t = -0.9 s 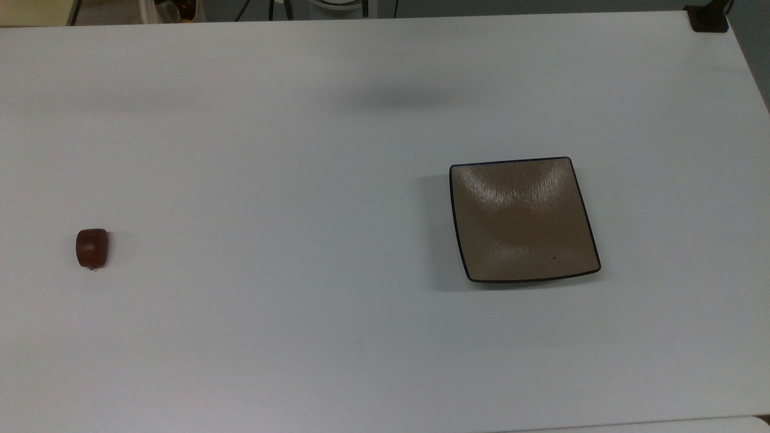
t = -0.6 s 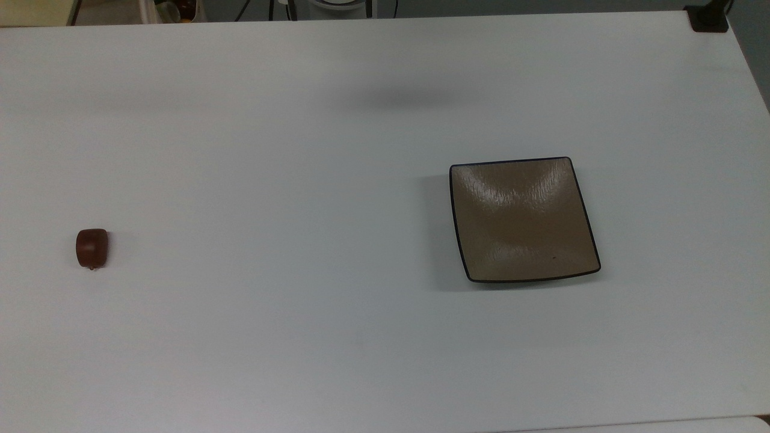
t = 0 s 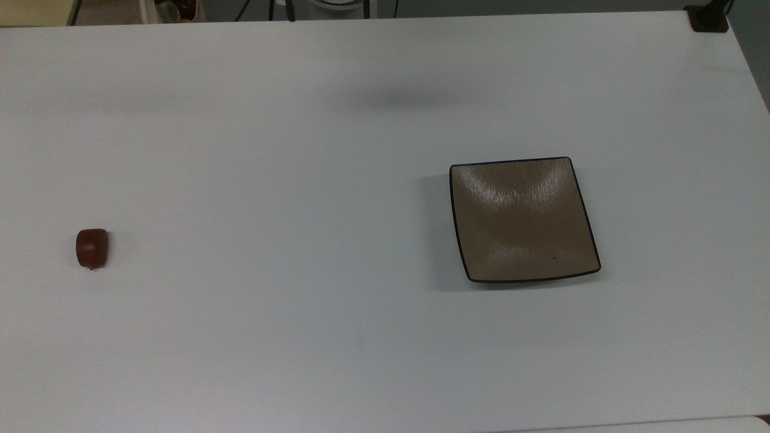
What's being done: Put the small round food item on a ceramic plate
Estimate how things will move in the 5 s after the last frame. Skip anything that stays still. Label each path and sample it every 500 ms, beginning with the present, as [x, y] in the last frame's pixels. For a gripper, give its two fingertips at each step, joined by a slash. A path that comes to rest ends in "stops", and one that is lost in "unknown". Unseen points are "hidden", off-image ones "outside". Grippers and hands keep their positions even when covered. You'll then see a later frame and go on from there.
small reddish-brown sausage: [93, 249] [93, 249] [93, 249] [93, 249] [93, 249] [93, 249] [93, 249] [93, 249] [93, 250] [91, 249] [94, 192]
gripper: [294, 18]/[361, 15] [276, 23]/[343, 19] [229, 43]/[295, 37] [136, 86]/[207, 88] [55, 147]/[122, 158] [35, 208]/[98, 215] [58, 236]/[117, 240] [68, 248]/[122, 251] [85, 253]/[108, 254] [92, 254]/[98, 254] [89, 195]/[96, 195]

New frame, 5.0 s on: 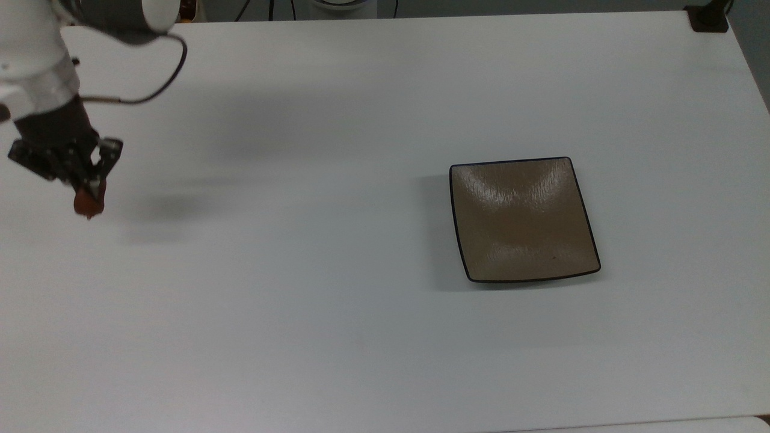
small reddish-brown sausage: [90, 197] [184, 95] [312, 58] [419, 86] [487, 160] [513, 200] [510, 220] stops
gripper: [88, 200]/[95, 200] [179, 91]/[186, 90] [305, 54]/[312, 52] [410, 80]/[417, 78] [488, 156]/[495, 154] [514, 199]/[521, 198] [511, 219]/[523, 217] [493, 220]/[541, 212] [493, 215]/[548, 207] [422, 88]/[488, 87] outside/[395, 5]

